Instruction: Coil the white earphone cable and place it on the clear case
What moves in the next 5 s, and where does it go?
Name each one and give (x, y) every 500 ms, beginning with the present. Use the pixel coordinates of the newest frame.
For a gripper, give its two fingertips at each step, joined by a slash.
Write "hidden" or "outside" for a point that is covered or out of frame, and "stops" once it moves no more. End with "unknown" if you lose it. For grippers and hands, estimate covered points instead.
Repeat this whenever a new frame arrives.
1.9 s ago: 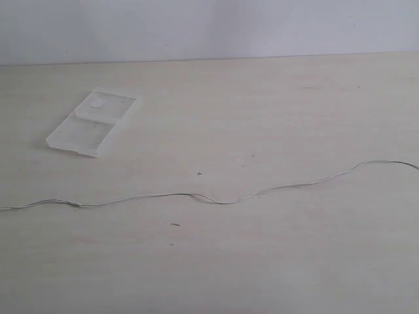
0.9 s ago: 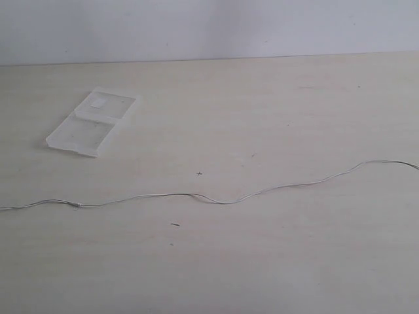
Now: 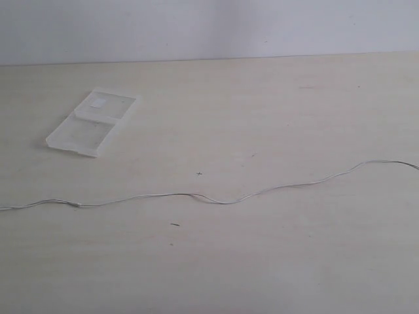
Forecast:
white earphone cable: (209, 198) (209, 198) (209, 198) (209, 198) (209, 198) (209, 198) (209, 198) (209, 197) (209, 197) (200, 150) (187, 134)
robot's left gripper: outside outside outside (169, 137)/(169, 137) (201, 161)/(199, 190) (214, 169)/(214, 199) (208, 181)/(209, 209) (206, 184)/(207, 212) (202, 202)/(202, 204) (232, 115)/(232, 115) outside

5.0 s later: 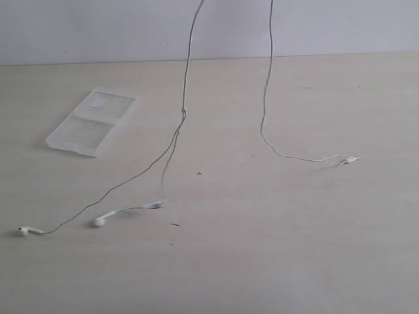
white earphone cable: (187, 134) (203, 127) (220, 120) (209, 121) (221, 127) (224, 124) (227, 122) (235, 124) (222, 110) (203, 106) (218, 113)
robot's right gripper: outside outside outside outside outside outside (260, 84)/(266, 69) (224, 71)/(248, 28) (175, 82)/(206, 30) (178, 71)/(210, 30) (179, 69)/(211, 28)

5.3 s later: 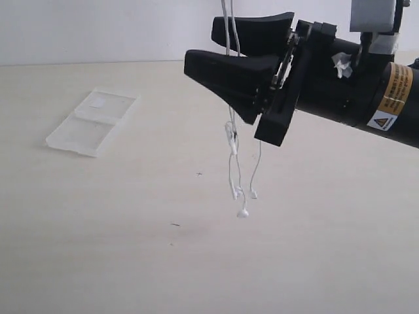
white earphone cable: (240, 116) (215, 110) (241, 111) (262, 78) (282, 59) (290, 78) (290, 81) (289, 82) (274, 88) (260, 85) (264, 81)
robot's left gripper: outside outside outside outside outside (168, 24)/(193, 57) (237, 28)/(261, 53) (226, 15)/(247, 34) (238, 45)/(253, 67) (246, 54)/(261, 77) (261, 79)/(275, 102)
robot's right gripper: (184, 59)/(211, 28) (202, 35)/(203, 34) (227, 22)/(228, 22) outside (316, 13)/(318, 12) (322, 17)/(323, 16) (319, 14)/(321, 13) (312, 7)/(313, 6) (296, 8)/(298, 8) (278, 6)/(279, 6) (278, 5)/(280, 4)

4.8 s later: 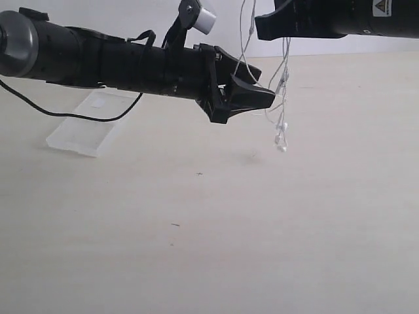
white earphone cable: (268, 75) (257, 90) (264, 82) (267, 81) (270, 76) (272, 78) (273, 73) (272, 67) (262, 62) (246, 54) (236, 50)
robot's left gripper: (261, 77)/(275, 100) (272, 75)/(286, 100) (282, 84)/(297, 106) (288, 89)/(292, 96) (289, 91)/(291, 94) (291, 89)/(292, 91) (296, 92)/(297, 93) (291, 62)/(293, 64) (267, 44)/(268, 44) (250, 37)/(251, 37) (242, 32)/(243, 31)
robot's right gripper: (278, 5)/(280, 4) (276, 1)/(277, 1) outside outside (279, 1)/(280, 1) (328, 4)/(330, 4) (334, 12)/(335, 12) (341, 28)/(350, 25) (317, 50)/(361, 36) (305, 37)/(355, 25) (285, 29)/(333, 24)

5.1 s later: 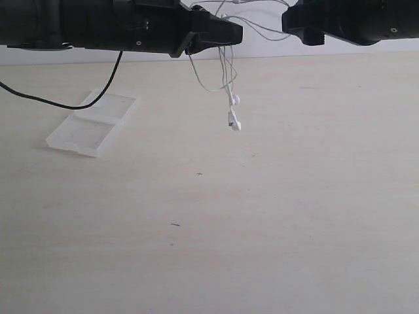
white earphone cable: (234, 50) (226, 55) (220, 67) (146, 56) (113, 60) (93, 79) (86, 93) (87, 103) (88, 113) (101, 111) (96, 111)
robot's left gripper: (242, 34)/(243, 33) (238, 44)/(239, 44) (224, 61)/(226, 61) (146, 54)/(148, 54) (113, 51)/(115, 51) (91, 75)/(92, 75) (82, 72)/(84, 72) (88, 90)/(90, 90) (92, 114)/(94, 114) (113, 107)/(114, 107) (104, 107)/(106, 107)
robot's right gripper: (284, 24)/(332, 20) (284, 18)/(332, 16) outside (289, 1)/outside (289, 1)/outside (289, 0)/outside (289, 0)/outside (284, 15)/(331, 13) stops

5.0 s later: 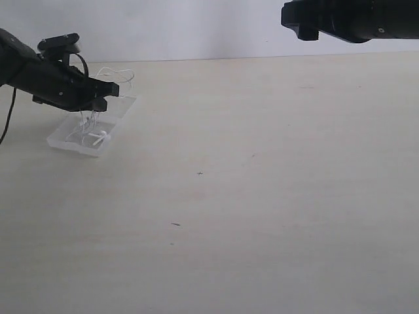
white earphone cable: (97, 111) (94, 113) (93, 115) (91, 117) (88, 118) (86, 120) (88, 120) (91, 120) stops
robot's left gripper: (105, 107)/(106, 107) (102, 113)/(104, 113) (98, 116)/(102, 115) (87, 114)/(111, 113) (80, 105)/(114, 104) (78, 101)/(114, 100) (78, 99)/(119, 97) (79, 93)/(121, 88) (77, 91)/(107, 87) (84, 63)/(84, 63) (60, 33)/(61, 33)
robot's right gripper: (283, 17)/(330, 15) (283, 17)/(330, 15) (283, 17)/(330, 15) (283, 17)/(330, 15) (283, 17)/(330, 15) (283, 17)/(330, 15) (283, 17)/(330, 15) (264, 35)/(310, 28) (242, 65)/(284, 54) (270, 12)/(287, 8) (270, 13)/(284, 10)

